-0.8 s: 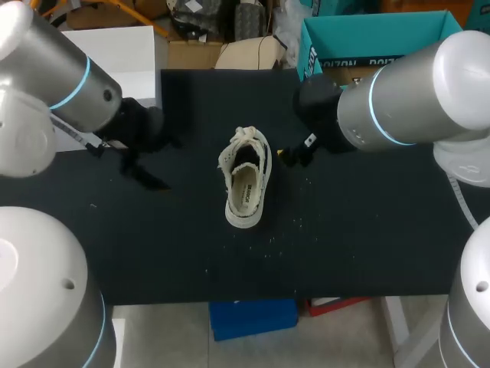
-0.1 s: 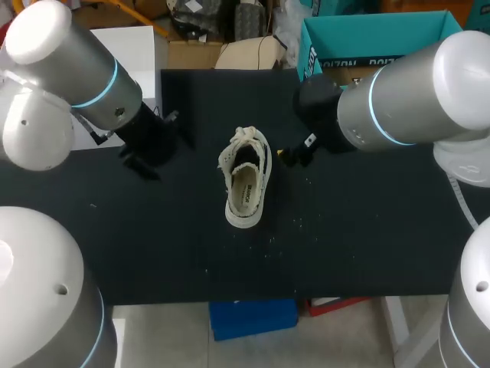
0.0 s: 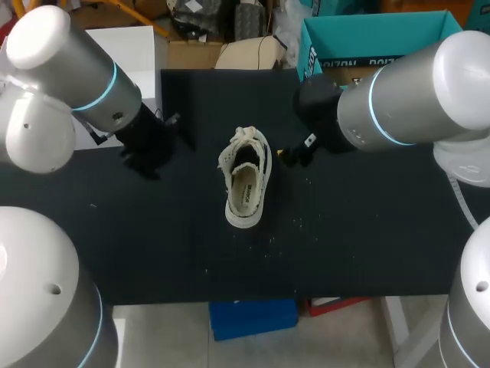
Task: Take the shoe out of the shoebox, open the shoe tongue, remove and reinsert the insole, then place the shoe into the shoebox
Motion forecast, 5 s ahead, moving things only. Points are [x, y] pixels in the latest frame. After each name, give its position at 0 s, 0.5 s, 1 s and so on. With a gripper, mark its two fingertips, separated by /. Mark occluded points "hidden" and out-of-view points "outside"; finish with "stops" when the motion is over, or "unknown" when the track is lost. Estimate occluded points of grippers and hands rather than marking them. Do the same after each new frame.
cream canvas shoe: [245, 177] [245, 177] [245, 177] [246, 177] [247, 176] [238, 161] [218, 114] [180, 79] [131, 62] [81, 45] [67, 52]
robot's left gripper: [194, 150]/[164, 175] [206, 153]/[173, 165] [226, 153]/[194, 159] [237, 167]/[223, 170] [239, 177]/[231, 178] [230, 167]/[228, 167] [207, 118]/[206, 118] [149, 66]/[148, 67] [80, 59]/[80, 61] [50, 58]/[50, 60] [63, 63]/[63, 65]

